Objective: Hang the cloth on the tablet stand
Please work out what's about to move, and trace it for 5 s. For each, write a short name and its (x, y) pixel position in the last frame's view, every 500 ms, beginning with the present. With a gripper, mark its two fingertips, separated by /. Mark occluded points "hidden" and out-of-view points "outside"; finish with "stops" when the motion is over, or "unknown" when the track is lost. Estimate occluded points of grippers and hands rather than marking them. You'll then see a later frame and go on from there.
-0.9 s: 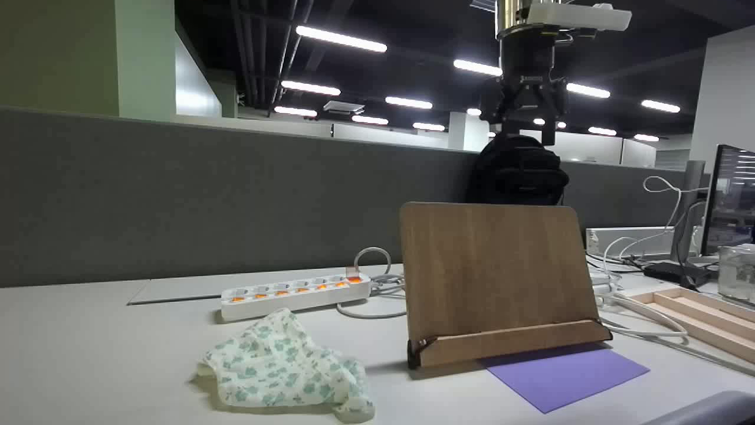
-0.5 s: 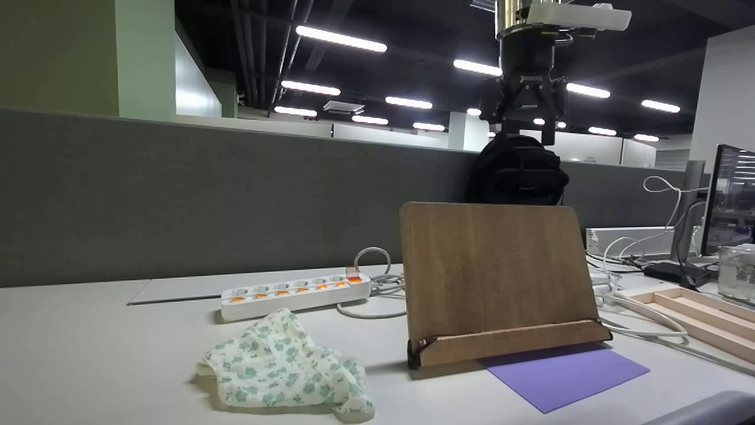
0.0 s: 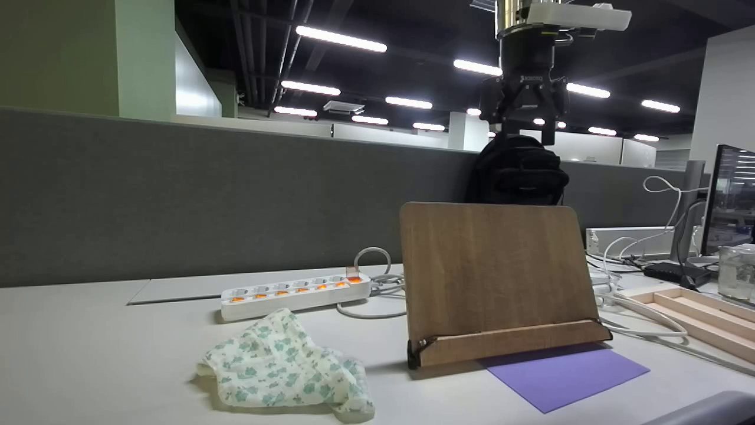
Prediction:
white cloth with green pattern: (284, 367) (284, 367) (284, 367) (284, 367) (284, 367) (284, 367) (284, 367) (284, 367) (283, 366) (280, 365) (282, 339)
gripper: (545, 145)/(503, 148) (545, 145)/(503, 148) (544, 145)/(502, 149) (497, 172)/(464, 178) (409, 220)/(378, 234) (378, 263)/(344, 285) (383, 290)/(355, 320) (365, 342)/(342, 386) (342, 368)/(321, 404) (340, 379)/(334, 389) (316, 330)/(316, 330)

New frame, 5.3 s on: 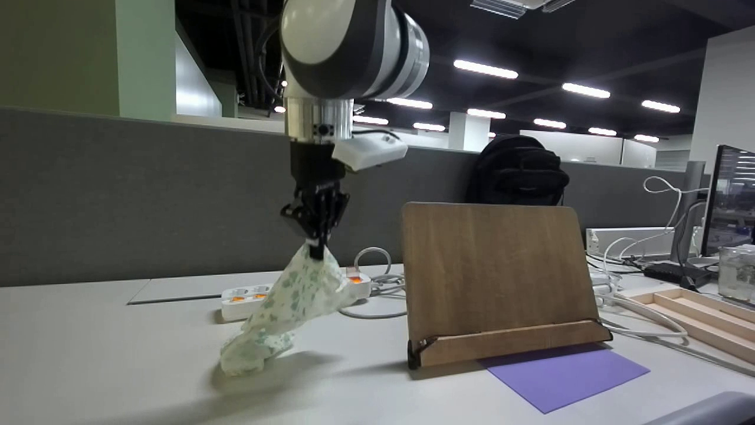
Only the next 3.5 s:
white cloth with green pattern: (288, 307) (337, 227) (346, 203) (383, 197) (424, 192) (468, 185) (492, 198) (487, 235)
gripper: (317, 260)/(316, 260) (344, 151)/(344, 151) (359, 131)/(358, 131) (399, 118)/(398, 118) (460, 110)/(460, 110) (494, 126)/(493, 127) (517, 147)/(514, 149) (519, 148)/(497, 156)

